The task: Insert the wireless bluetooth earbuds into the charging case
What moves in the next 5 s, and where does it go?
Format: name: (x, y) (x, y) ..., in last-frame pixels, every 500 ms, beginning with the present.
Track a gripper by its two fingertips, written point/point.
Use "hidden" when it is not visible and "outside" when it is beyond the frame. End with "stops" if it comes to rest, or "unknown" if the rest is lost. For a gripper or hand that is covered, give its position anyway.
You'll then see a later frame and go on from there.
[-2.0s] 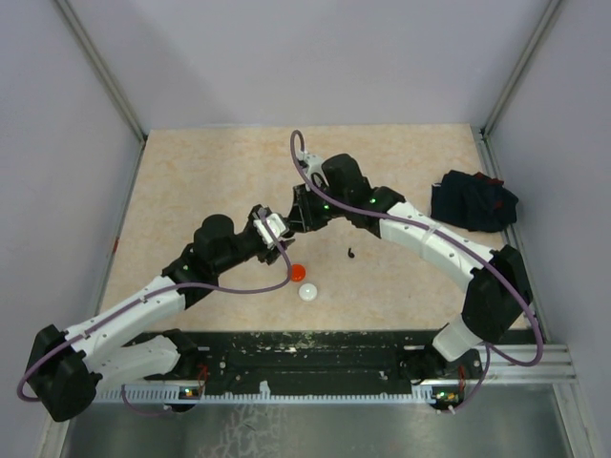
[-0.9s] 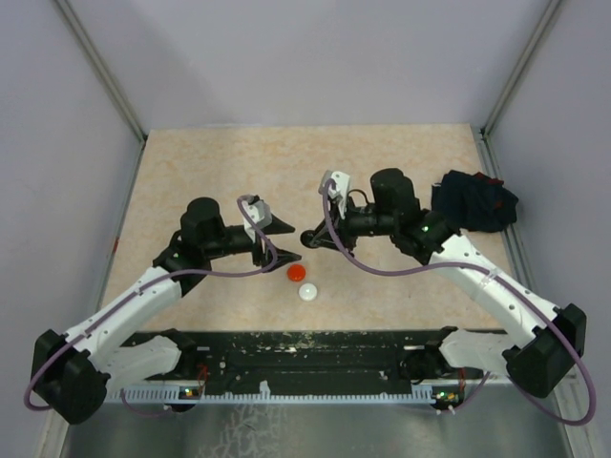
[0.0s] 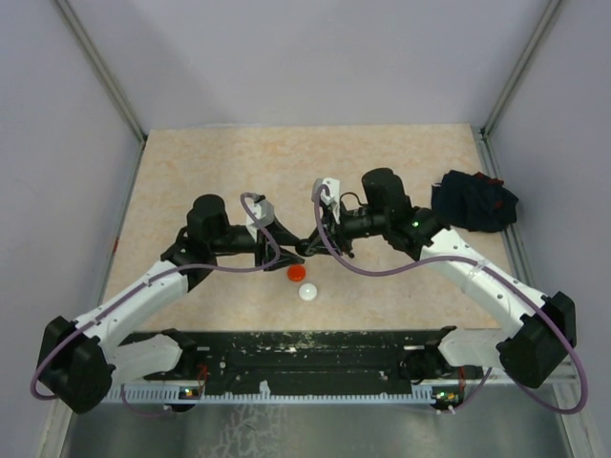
robot's left gripper: (303, 244)/(303, 259) (305, 248)/(305, 257) (305, 249)/(305, 257) (304, 250)/(304, 260) (305, 257)/(304, 264) stops
robot's right gripper: (306, 248)/(307, 242) (303, 248)/(303, 243) (301, 250)/(302, 244) (303, 254)/(303, 248) (303, 258)/(303, 252) (305, 258)/(305, 248) (312, 245)/(314, 233) (309, 244)/(311, 231) (308, 246)/(310, 234) (306, 247)/(307, 239) (309, 247)/(310, 242)

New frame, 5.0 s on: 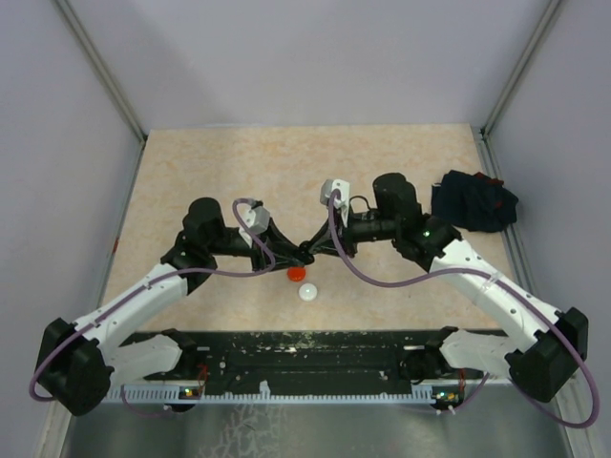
black charging case: (305, 252) (307, 254) (313, 258) (316, 260) (317, 261) (315, 261) (304, 260) (297, 260) (295, 259) (287, 255) (287, 254)
robot's left gripper: (304, 256)/(303, 263) (305, 253)/(303, 272) (309, 258)/(308, 276) (312, 262)/(312, 278) (313, 263)/(313, 276) (313, 265)/(314, 271) (303, 267)/(305, 273) (296, 265)/(298, 271) (291, 260)/(294, 265) (285, 258)/(288, 263) (285, 258)/(288, 263)
robot's right gripper: (309, 247)/(310, 243) (312, 246)/(312, 240) (318, 250)/(318, 245) (318, 254)/(318, 249) (318, 256)/(319, 251) (318, 257)/(319, 252) (313, 246)/(318, 229) (341, 241)/(355, 232) (348, 250)/(360, 246) (347, 256)/(358, 253) (337, 258)/(348, 256)

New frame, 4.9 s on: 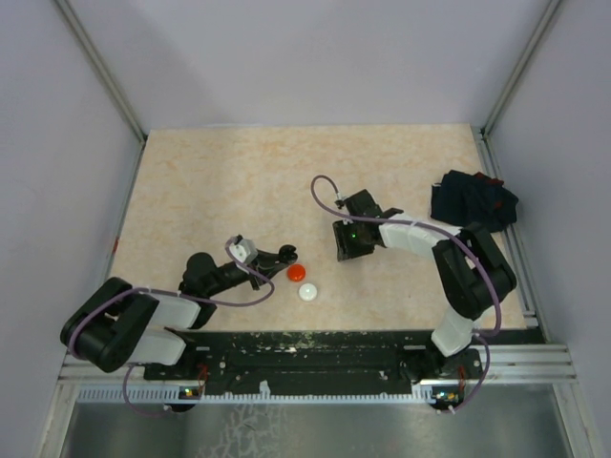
black earbud: hidden hidden (338, 242) (338, 242) (338, 242) (340, 243) (351, 243) (360, 245) (357, 248) (354, 251) (349, 253)
robot's right gripper: (339, 259)/(350, 256) (327, 249)/(337, 246) (332, 236)/(339, 233) (337, 243)/(342, 241) (336, 242)/(340, 240) (334, 242)/(339, 239) (336, 239)/(338, 237) (358, 242)/(361, 240) (353, 248)/(356, 245) (344, 254)/(349, 248) (333, 254)/(340, 248)

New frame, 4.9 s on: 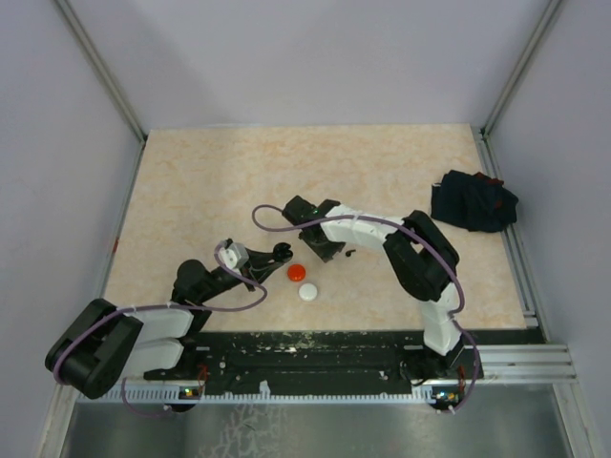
black charging case: (283, 252) (283, 252) (283, 252) (283, 253) (283, 253) (283, 253) (283, 253) (283, 252) (288, 248) (289, 237) (286, 234)
robot's left gripper: (280, 256)/(283, 261) (280, 256)/(283, 261) (280, 257)/(283, 262) (280, 257)/(283, 262) (280, 257)/(283, 262) (280, 257)/(283, 262) (281, 257)/(283, 262) (281, 258)/(284, 263) (286, 250)/(289, 255) (290, 242)/(292, 247) (287, 234)/(290, 239)
robot's right gripper: (332, 256)/(338, 250) (343, 262)/(350, 257) (343, 254)/(350, 251) (335, 245)/(342, 243) (338, 230)/(345, 227) (346, 239)/(352, 236) (345, 242)/(350, 240) (346, 241)/(349, 239) (343, 217)/(346, 215) (317, 212)/(320, 209) (293, 224)/(295, 220)

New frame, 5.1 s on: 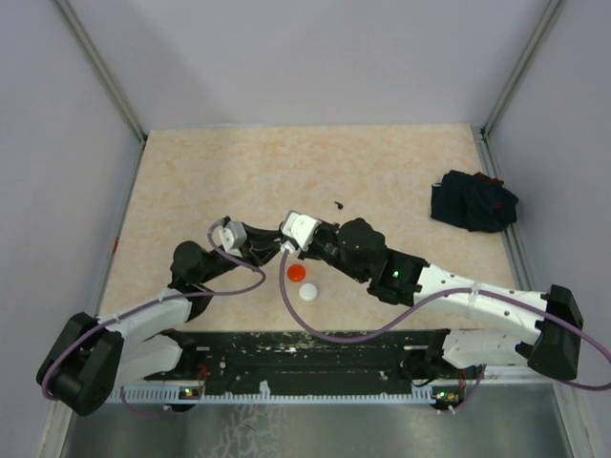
robot's right gripper: (290, 224)/(293, 219) (287, 225)/(289, 221) (285, 224)/(287, 220) (285, 226)/(287, 221) (285, 229)/(288, 226) (286, 231)/(292, 222) (290, 235)/(302, 219) (282, 220)/(303, 201) (285, 228)/(306, 210) stops

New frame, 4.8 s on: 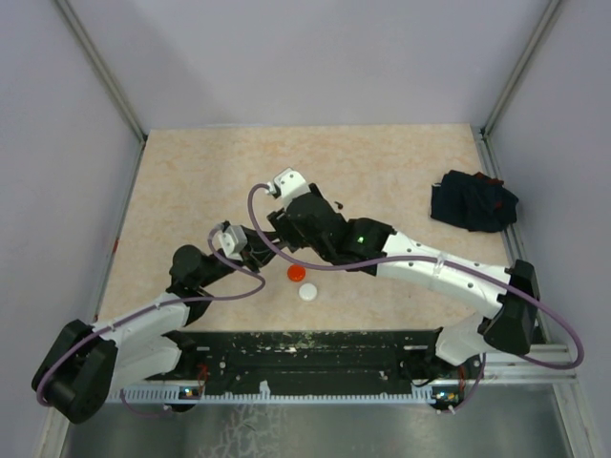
black earbud: (339, 205) hidden (339, 205) hidden hidden hidden hidden (352, 263) hidden hidden (347, 264)
robot's left gripper: (286, 234)/(289, 240) (284, 241)/(287, 245) (275, 244)/(278, 248) (274, 249)/(276, 253) stops
robot's right gripper: (287, 227)/(308, 211) (321, 202)/(344, 190) (344, 208)/(359, 203) (337, 208)/(348, 205) (337, 203)/(343, 202) (347, 221)/(350, 220) (349, 255)/(352, 253) (348, 260)/(356, 258) (347, 265)/(355, 262) (329, 265)/(336, 262) (331, 255)/(338, 251)

